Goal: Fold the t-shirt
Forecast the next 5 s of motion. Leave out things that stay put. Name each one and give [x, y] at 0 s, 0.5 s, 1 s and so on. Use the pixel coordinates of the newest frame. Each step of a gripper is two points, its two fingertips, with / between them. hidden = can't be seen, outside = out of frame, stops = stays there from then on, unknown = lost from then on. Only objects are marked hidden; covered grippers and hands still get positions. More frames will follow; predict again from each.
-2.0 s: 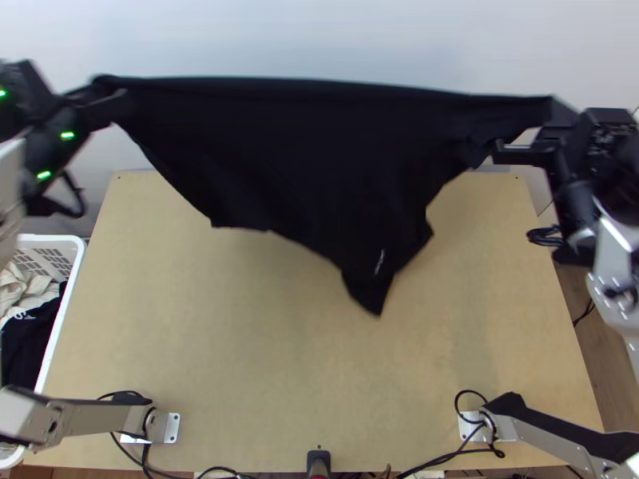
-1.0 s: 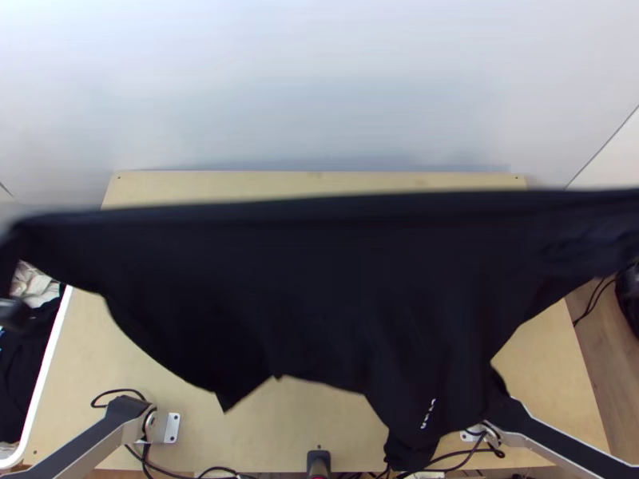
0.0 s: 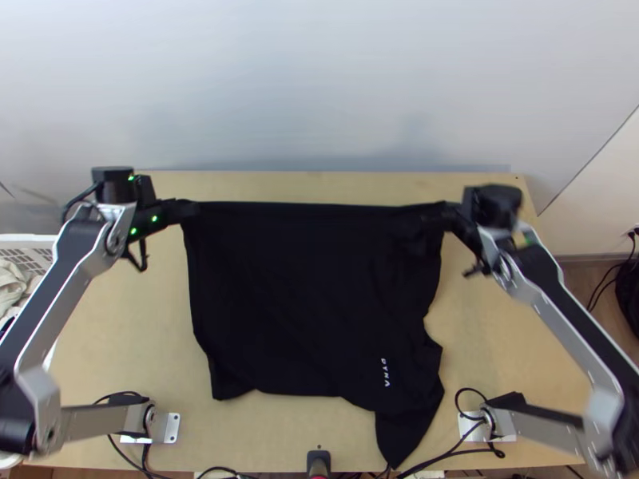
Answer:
black t-shirt: [318, 305] [316, 277] [316, 254] [316, 258] [316, 275] [316, 280] stops
robot's left gripper: [180, 206]/[180, 206] [191, 185]/[191, 185] [195, 173]/[195, 173] [188, 179]/[188, 179] [184, 213]/[184, 213] [188, 254]/[188, 254] [184, 276]/[196, 273] [177, 288]/[203, 282] [194, 317]/[219, 315] [204, 324]/[214, 324] [198, 299]/[198, 299]
robot's right gripper: [445, 202]/[445, 202] [426, 172]/[426, 172] [415, 162]/[415, 162] [422, 174]/[422, 174] [427, 206]/[427, 206] [426, 243]/[426, 243] [416, 260]/[437, 263] [422, 246]/[457, 253] [418, 266]/[454, 272] [413, 279]/[449, 283] [385, 320]/[418, 314]

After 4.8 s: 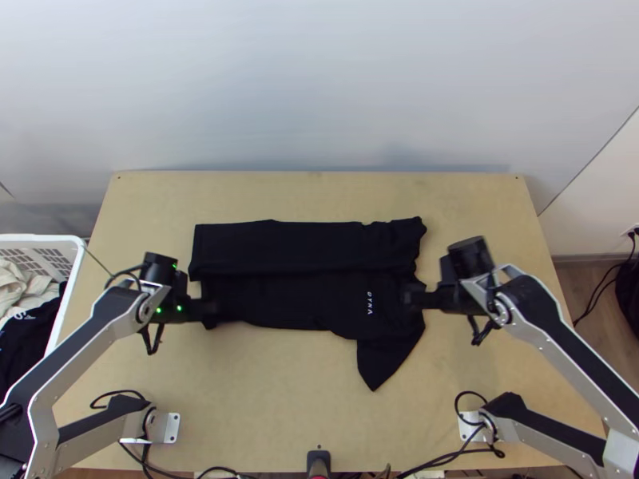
black t-shirt: [316, 283] [318, 279] [317, 279] [317, 278] [313, 271] [309, 262] [306, 253] [307, 247] stops
robot's left gripper: [205, 313]/[205, 313] [190, 288]/[190, 288] [186, 284]/[186, 284] [186, 284]/[186, 284] [181, 283]/[181, 283] [180, 264]/[180, 264] [180, 226]/[180, 226] [187, 213]/[187, 213] [186, 220]/[202, 215] [177, 230]/[205, 223] [193, 243]/[222, 238]
robot's right gripper: [399, 297]/[434, 297] [366, 357]/[397, 342] [357, 390]/[384, 366] [364, 376]/[371, 370] [383, 335]/[383, 335] [406, 278]/[407, 278] [400, 231]/[400, 231] [394, 212]/[394, 212] [386, 216]/[403, 216] [372, 203]/[406, 205] [341, 229]/[376, 225]

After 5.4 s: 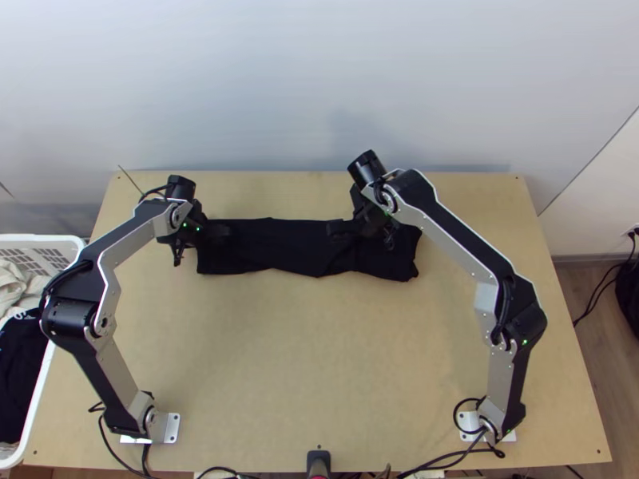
black t-shirt: [308, 246] [313, 246] [313, 235] [332, 234] [350, 241] [363, 243] [369, 246] [373, 247] [373, 247] [375, 248] [395, 245]
robot's left gripper: [202, 250]/[227, 247] [224, 238]/[225, 238] [235, 196]/[237, 196] [268, 191]/[270, 191] [316, 202]/[318, 202] [376, 213]/[378, 214] [404, 237]/[408, 239] [385, 203]/[418, 211] [280, 175]/[316, 173] [179, 198]/[214, 188] [145, 225]/[180, 211]
robot's right gripper: [332, 240]/[366, 234] [326, 245]/[359, 240] [327, 259]/[358, 254] [340, 236]/[373, 235] [380, 212]/[415, 218] [416, 223]/[450, 234] [428, 229]/[462, 243] [427, 224]/[460, 238] [361, 223]/[395, 226] [352, 255]/[384, 253] [375, 262]/[407, 259]

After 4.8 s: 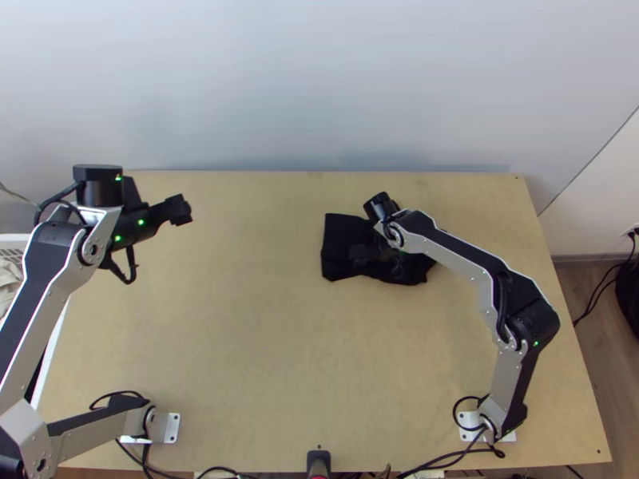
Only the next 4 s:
black t-shirt: [379, 249] [419, 238] [494, 223] [503, 222] [510, 222] stops
robot's left gripper: [156, 218]/[191, 206] [134, 235]/[169, 221] [127, 256]/[162, 242] [112, 268]/[147, 254] [83, 275]/[122, 259] [84, 310]/[124, 296] [81, 315]/[121, 301] stops
robot's right gripper: [365, 262]/[397, 258] [405, 250]/[438, 252] [472, 225]/[503, 238] [493, 200]/[524, 215] [454, 196]/[492, 202] [441, 254]/[481, 253] [452, 291]/[492, 289] [473, 290]/[514, 295] [477, 290]/[518, 296]

